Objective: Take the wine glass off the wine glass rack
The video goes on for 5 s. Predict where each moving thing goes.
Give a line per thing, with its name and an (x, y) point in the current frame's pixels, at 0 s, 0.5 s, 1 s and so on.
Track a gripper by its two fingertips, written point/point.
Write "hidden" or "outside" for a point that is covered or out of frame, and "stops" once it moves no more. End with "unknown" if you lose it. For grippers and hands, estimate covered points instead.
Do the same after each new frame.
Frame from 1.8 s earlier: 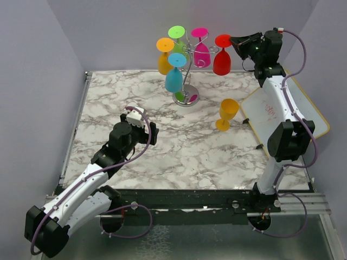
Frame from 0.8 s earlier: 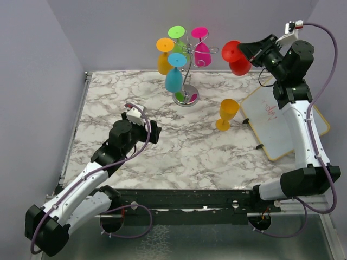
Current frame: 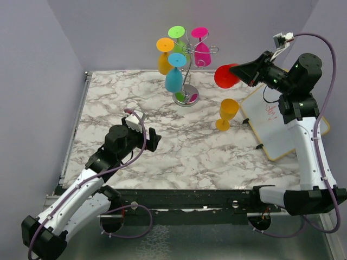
red wine glass: (228, 76) (195, 106) (196, 138) (194, 140) (192, 141) (193, 140) (193, 143) (194, 143) (191, 140) (183, 143) (187, 146)
robot's left gripper: (144, 129)/(161, 136) (143, 128)/(160, 136) (156, 130)/(169, 139) (174, 138)/(179, 145) (184, 141)/(187, 145) (189, 143)/(191, 146) (191, 147)/(192, 148) (192, 149)/(192, 150) (190, 153)/(190, 153) (176, 165)/(176, 165) (178, 170)/(178, 170)
robot's right gripper: (230, 68)/(230, 68) (197, 100)/(197, 100) (196, 131)/(196, 131) (193, 134)/(193, 134) (193, 134)/(193, 134) (194, 136)/(194, 136) (195, 139)/(195, 139) (195, 140)/(195, 140) (196, 140)/(199, 134) (194, 125)/(202, 122) (195, 133)/(197, 125)

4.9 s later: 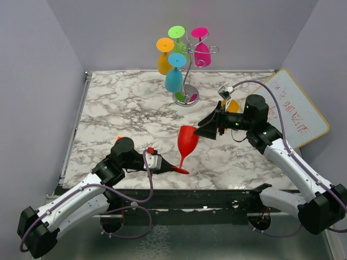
red wine glass: (187, 146) (191, 147) (195, 148) (197, 149) (198, 149) (198, 145) (210, 131) (234, 133) (240, 127) (245, 122) (245, 120)
robot's left gripper: (178, 170)/(178, 170) (180, 172)/(180, 172) (180, 172)/(180, 172) (179, 172)/(179, 172) (181, 168)/(179, 173) (182, 155)/(177, 178) (170, 137)/(179, 157) (153, 124)/(170, 136) (147, 124)/(165, 135) stops
robot's right gripper: (194, 131)/(198, 124) (194, 137)/(192, 132) (197, 139)/(195, 136) (198, 141)/(198, 141) (200, 144)/(200, 144) (198, 139)/(198, 139) (210, 126)/(210, 125) (231, 123)/(231, 123) (235, 120)/(235, 120) (243, 115)/(243, 115) (241, 113)/(242, 114)

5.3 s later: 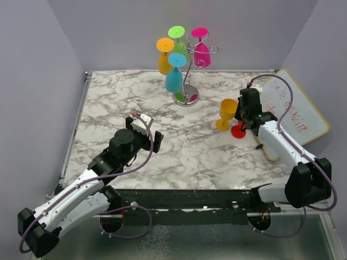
robot's left gripper: (145, 126)/(163, 135) (144, 127)/(162, 136) (144, 127)/(162, 137) (144, 127)/(162, 137) (142, 127)/(161, 135) (139, 124)/(157, 131) (138, 124)/(156, 130) (138, 124)/(156, 129) (140, 124)/(158, 130) stops
robot's right gripper: (241, 112)/(242, 113) (241, 109)/(243, 109) (240, 112)/(242, 112) (240, 109)/(244, 110) (234, 99)/(239, 100) (198, 95)/(203, 96) (182, 76)/(187, 78) (178, 63)/(183, 67) (179, 60)/(183, 63) (180, 61)/(181, 61) (180, 60)/(180, 60)

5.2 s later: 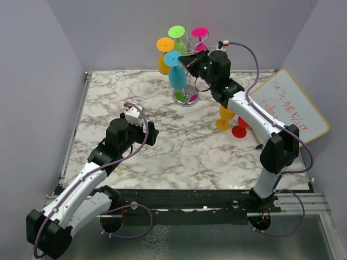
robot's right gripper: (181, 58)/(181, 58) (181, 57)/(181, 57) (180, 55)/(180, 55) (179, 59)/(179, 59) (177, 55)/(177, 55) (174, 54)/(174, 54) (178, 55)/(178, 55) (181, 55)/(181, 55) (184, 55)/(184, 55) (184, 56)/(184, 56) (184, 58)/(184, 58)

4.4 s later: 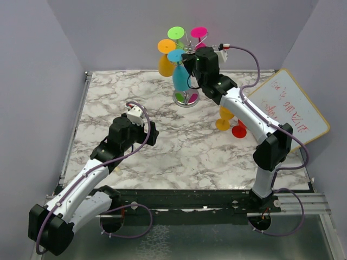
blue wine glass: (179, 72) (177, 71) (176, 69) (178, 67) (178, 65) (181, 69) (187, 74) (189, 77) (192, 77) (196, 79) (200, 82)
robot's right gripper: (184, 55)/(184, 55) (184, 58)/(184, 58) (185, 56)/(185, 56) (189, 55)/(189, 55) (187, 52)/(187, 52) (187, 57)/(187, 57) (190, 60)/(190, 60) (196, 61)/(196, 61) (197, 64)/(197, 64) (203, 62)/(203, 62) (210, 71)/(210, 71)

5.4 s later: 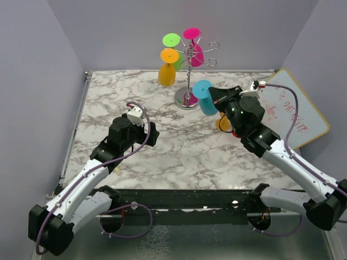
blue wine glass: (206, 97) (191, 116) (182, 131) (178, 136) (177, 139) (178, 137) (178, 138) (179, 144) (182, 144) (186, 146) (188, 146)
robot's left gripper: (142, 126)/(159, 132) (140, 126)/(158, 132) (148, 118)/(164, 125) (170, 132)/(175, 139) (174, 142)/(175, 144) (175, 141)/(176, 143) (175, 145)/(175, 145) (174, 162)/(174, 162) (172, 167)/(172, 167) stops
robot's right gripper: (211, 88)/(211, 88) (194, 109)/(194, 109) (183, 125)/(183, 125) (181, 133)/(181, 133) (182, 137)/(182, 137) (182, 138)/(182, 138) (180, 137)/(181, 135) (183, 123)/(193, 117) (192, 122)/(197, 120) (192, 131)/(191, 129) (193, 131)/(192, 130)

